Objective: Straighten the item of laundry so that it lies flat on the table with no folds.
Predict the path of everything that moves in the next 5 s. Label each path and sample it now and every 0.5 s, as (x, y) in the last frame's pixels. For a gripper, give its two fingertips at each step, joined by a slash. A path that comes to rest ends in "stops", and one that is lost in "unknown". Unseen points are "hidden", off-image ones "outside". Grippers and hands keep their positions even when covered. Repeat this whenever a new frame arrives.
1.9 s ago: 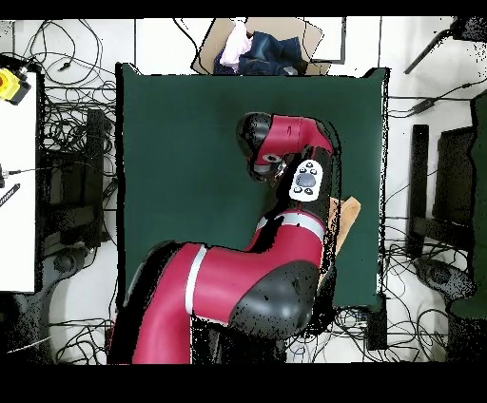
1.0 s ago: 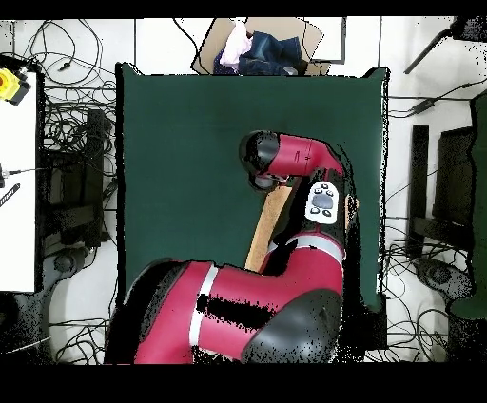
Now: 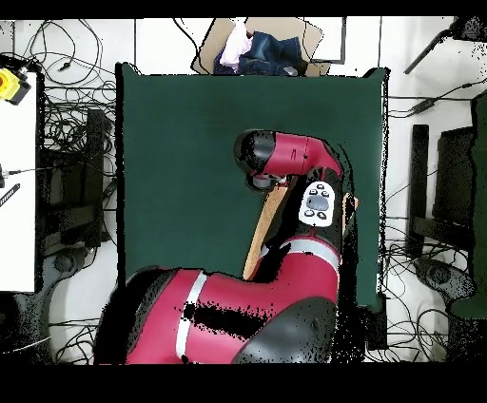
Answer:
tan towel: (296, 234) (291, 230) (270, 201) (250, 182) (243, 177) (243, 177) (245, 181) (247, 183) stops
gripper: (273, 184)/(273, 184) (268, 181)/(268, 181) (233, 152)/(233, 152) (197, 126)/(201, 126) (185, 130)/(197, 132) (192, 133)/(204, 135) (221, 157)/(233, 159) (254, 169)/(267, 171) (260, 167)/(273, 170) (266, 163)/(266, 163) (264, 165)/(264, 165)

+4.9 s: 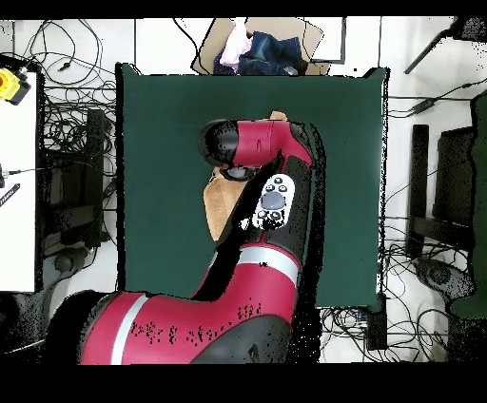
gripper: (265, 164)/(265, 164) (255, 169)/(268, 171) (253, 170)/(266, 172) (253, 173)/(265, 175) (248, 152)/(261, 156) (253, 149)/(266, 154) (254, 153)/(266, 159) (295, 165)/(305, 173) (311, 180)/(321, 187) (287, 206)/(300, 209) (304, 206)/(316, 208)

